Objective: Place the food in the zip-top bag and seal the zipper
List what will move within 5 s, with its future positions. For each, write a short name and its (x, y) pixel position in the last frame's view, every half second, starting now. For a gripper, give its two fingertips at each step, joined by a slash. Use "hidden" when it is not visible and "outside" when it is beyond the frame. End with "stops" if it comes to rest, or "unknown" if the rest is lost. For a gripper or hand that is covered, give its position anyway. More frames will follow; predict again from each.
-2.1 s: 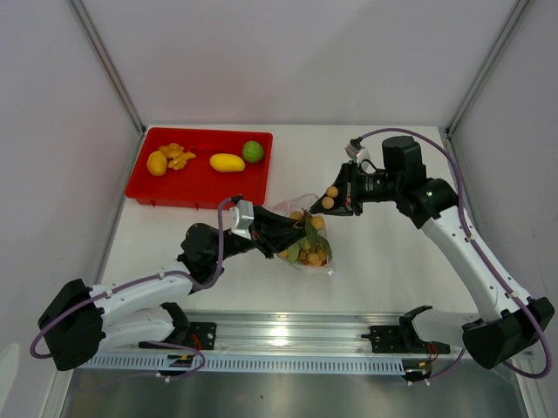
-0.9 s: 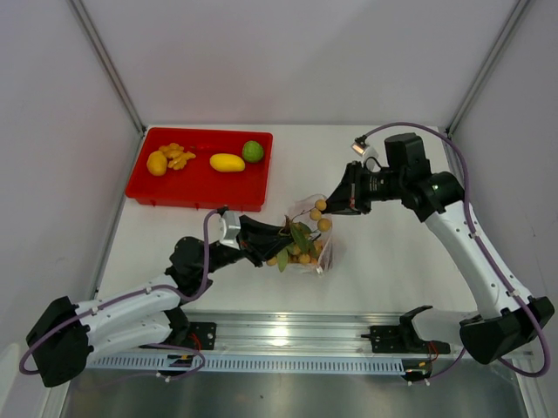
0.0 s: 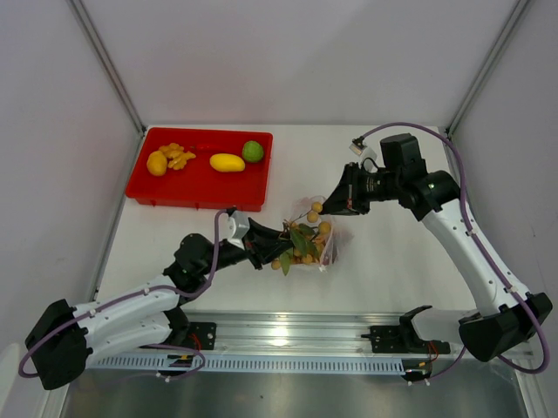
clear zip-top bag: (313, 234) (318, 233) (322, 233) (324, 236) (335, 234) (326, 230) (324, 212) (327, 213) (316, 230) (309, 238) (315, 238)
longan bunch with leaves: (303, 241) (305, 240) (309, 239) (308, 234) (316, 242) (312, 238) (313, 231) (310, 229) (301, 232) (300, 239) (302, 243)
orange and dark red food slab: (322, 250) (325, 246) (328, 248) (328, 248) (341, 245) (333, 240) (334, 228) (336, 228) (325, 245) (315, 261) (321, 256)
robot's left gripper: (294, 235)/(295, 240) (291, 235)/(293, 240) (307, 224)/(309, 228) (317, 209)/(320, 210) (317, 224)/(321, 225) (309, 223)/(313, 226) (311, 215)/(315, 218) (297, 211)/(321, 224) (276, 213)/(306, 229) (254, 216)/(282, 223) (257, 227)/(280, 230)

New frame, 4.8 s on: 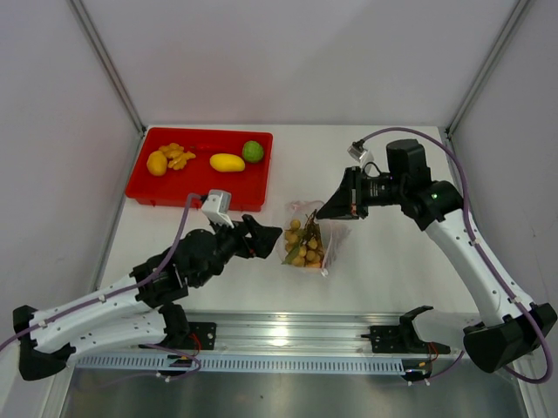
clear zip-top bag: (314, 237) (316, 241) (324, 238) (331, 232) (336, 226) (340, 220) (344, 226) (347, 233) (349, 237) (347, 239) (345, 245)
longan bunch with leaves: (303, 242) (302, 244) (318, 239) (333, 234) (337, 226) (341, 219) (347, 223) (352, 230) (359, 234) (361, 237) (360, 242)
orange and dark red food slab: (320, 255) (324, 256) (326, 261) (328, 262) (332, 254) (336, 246) (341, 249) (347, 255) (353, 258) stops
robot's left gripper: (255, 224)/(280, 228) (271, 240)/(286, 243) (307, 239)/(307, 239) (322, 241)/(322, 241) (315, 214)/(315, 214) (316, 223)/(316, 223) (311, 240)/(311, 240) (320, 236)/(320, 236) (281, 206)/(307, 210) (208, 153)/(240, 151) (151, 157)/(180, 157)
robot's right gripper: (317, 215)/(317, 215) (318, 220)/(318, 220) (338, 221)/(338, 221) (351, 227)/(351, 227) (363, 196)/(363, 196) (361, 190)/(361, 190) (360, 211)/(360, 211) (370, 207)/(370, 207) (361, 204)/(361, 204) (351, 203)/(351, 203) (332, 218)/(332, 218)

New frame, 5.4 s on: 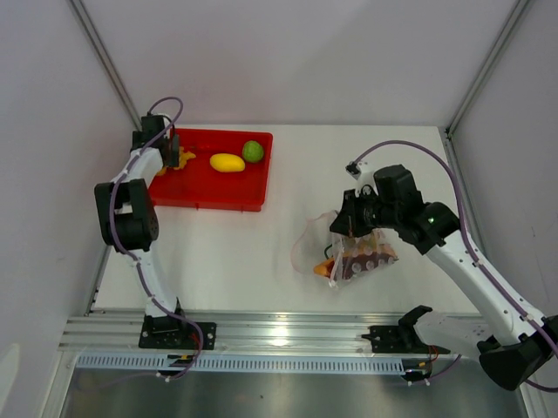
orange-yellow lemon: (157, 163) (157, 163) (157, 163) hidden hidden hidden hidden (305, 228) (318, 238) (336, 244) (351, 242)
robot's left gripper: (142, 162)/(168, 163) (146, 160)/(171, 163) (145, 169)/(167, 172) (144, 163)/(161, 166) (146, 180)/(163, 181) (153, 163)/(172, 162) (240, 190)/(257, 195) (294, 240)/(307, 248) (312, 235)/(327, 240) (294, 230)/(317, 241) (225, 184)/(257, 190)
robot's right gripper: (331, 227)/(331, 227) (329, 229)/(329, 229) (329, 231)/(329, 231) (328, 231)/(328, 231) (328, 230)/(328, 230) (334, 226)/(334, 226) (337, 217)/(337, 217) stops

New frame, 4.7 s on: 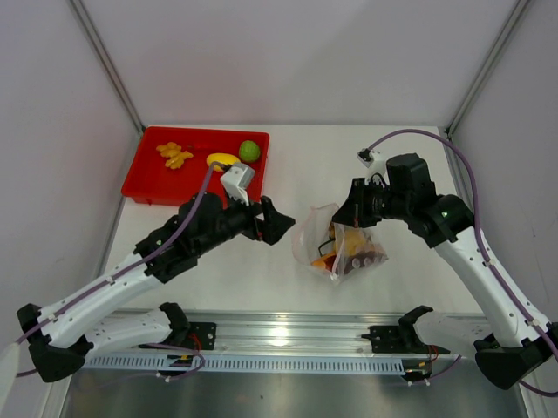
orange and dark red food slab: (346, 260) (346, 261) (347, 263) (348, 266) (347, 267) (347, 268) (347, 268) (346, 266) (348, 262) (345, 262) (333, 260)
yellow oblong mango: (224, 162) (224, 162) (224, 162) (224, 162) (224, 162) (224, 162) hidden hidden (251, 174) (297, 218) (318, 229)
robot's left gripper: (267, 207)/(294, 218) (199, 169)/(231, 177) (201, 160)/(225, 175) (203, 157)/(220, 177) (209, 149)/(223, 171) (218, 153)/(230, 173) (216, 159)/(226, 172) (199, 161)/(214, 173) (242, 167)/(260, 178) (301, 226)/(311, 236) (316, 227)/(325, 230)
robot's right gripper: (334, 218)/(334, 218) (334, 218)/(334, 218) (330, 229)/(330, 229) (331, 233)/(331, 233) (331, 235)/(331, 235) (330, 237)/(330, 237) (330, 236)/(330, 236) (331, 233)/(331, 233) (337, 224)/(337, 224) (335, 223)/(335, 223) (331, 213)/(331, 213)

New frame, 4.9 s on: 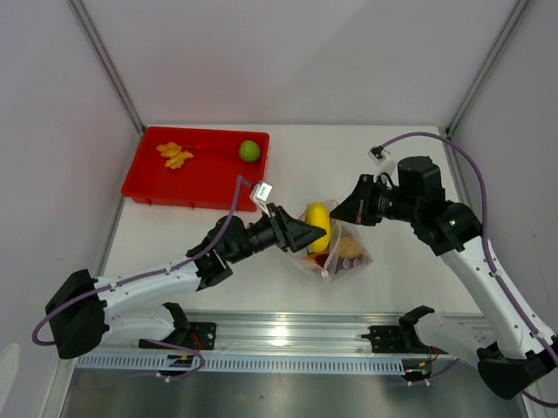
clear zip-top bag: (333, 243) (330, 241) (326, 242) (331, 244) (339, 246) (344, 250) stops
longan bunch with leaves: (344, 240) (338, 237) (333, 237) (340, 239) (349, 241) (356, 244) stops
orange and dark red food slab: (333, 260) (331, 260) (322, 262) (327, 263) (337, 265) (344, 267) (346, 264) stops
orange-yellow lemon: (349, 247) (345, 248) (342, 252) (350, 252) (361, 251) (365, 249) stops
yellow oblong mango: (317, 227) (320, 243) (317, 243) (325, 243) (335, 244) (340, 246) stops
robot's left gripper: (316, 227)/(325, 230) (313, 235)/(327, 240) (294, 215)/(316, 228) (241, 167)/(273, 170) (235, 153)/(262, 148) (228, 142)/(249, 127) (243, 162)/(255, 140) (244, 168)/(250, 144) (246, 165)/(249, 143) (247, 161)/(250, 144) (242, 165)/(248, 149)
robot's right gripper: (331, 213)/(331, 213) (329, 209)/(329, 209) (336, 209)/(336, 209) (346, 216)/(346, 216) (350, 217)/(350, 217) (349, 222)/(349, 222) stops

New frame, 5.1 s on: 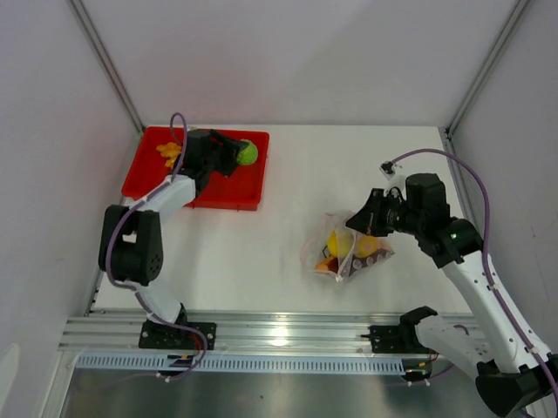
clear zip-top bag: (345, 246) (346, 243) (351, 243) (353, 241) (350, 242) (347, 245) (354, 235) (342, 239) (345, 233) (345, 244) (342, 243)
longan bunch with leaves: (357, 243) (358, 240) (361, 241) (363, 239) (358, 239) (354, 239) (354, 230) (346, 236) (348, 231) (350, 240) (348, 240)
orange-yellow lemon: (365, 246) (365, 244) (368, 243) (370, 243) (366, 245) (364, 246) (369, 246) (327, 235) (326, 238) (322, 238) (319, 239)
round green fruit: (246, 152) (294, 200) (321, 239) (332, 243) (332, 249) (334, 250) (346, 238) (348, 251) (350, 248) (343, 254) (343, 255)
robot's left gripper: (241, 161)/(247, 145) (286, 201)/(296, 201) (310, 243)/(323, 247) (323, 236)/(342, 242) (298, 231)/(318, 240) (302, 252)/(309, 254) (338, 242)/(338, 242) (336, 250)/(336, 250) (335, 237)/(335, 237) (328, 252)/(328, 252) (321, 254)/(321, 254)
robot's right gripper: (348, 222)/(348, 222) (347, 219)/(347, 219) (345, 219)/(345, 219) (345, 217)/(345, 217) (347, 214)/(347, 214) (347, 216)/(347, 216) (358, 209)/(358, 209) (364, 211)/(364, 211) (365, 197)/(365, 197) (355, 208)/(355, 208) (351, 211)/(351, 211)

